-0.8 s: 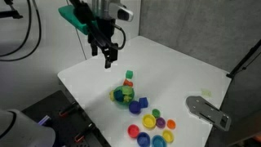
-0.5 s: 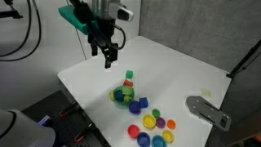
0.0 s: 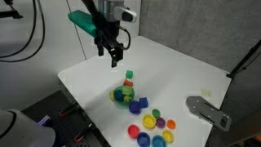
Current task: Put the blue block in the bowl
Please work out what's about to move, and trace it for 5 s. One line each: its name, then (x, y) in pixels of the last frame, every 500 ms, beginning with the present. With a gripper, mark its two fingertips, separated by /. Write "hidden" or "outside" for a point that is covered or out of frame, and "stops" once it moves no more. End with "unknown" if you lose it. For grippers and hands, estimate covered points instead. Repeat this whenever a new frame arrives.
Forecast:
blue block: (143, 102) (143, 102) (143, 102) (143, 102) (143, 102) (143, 102) (143, 102) (143, 102) (144, 101) (143, 95) (138, 93)
gripper: (113, 67)/(101, 57) (126, 67)/(115, 58) (139, 75)/(130, 67) (147, 84)/(139, 75) (150, 94)/(143, 85) (149, 102)/(144, 93) (149, 105)/(144, 96) (147, 106)/(143, 97) (146, 104)/(144, 99) (146, 97)/(144, 92) (141, 95)/(138, 89)

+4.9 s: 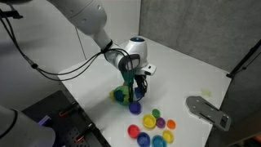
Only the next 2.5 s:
blue block: (139, 93) (128, 93) (126, 94) (126, 95) (125, 97) (125, 98)
gripper: (142, 94)/(140, 89) (132, 95)/(129, 90) (128, 95)/(125, 90) (129, 97)/(126, 92) (130, 99)/(124, 91) (132, 98)/(125, 90)

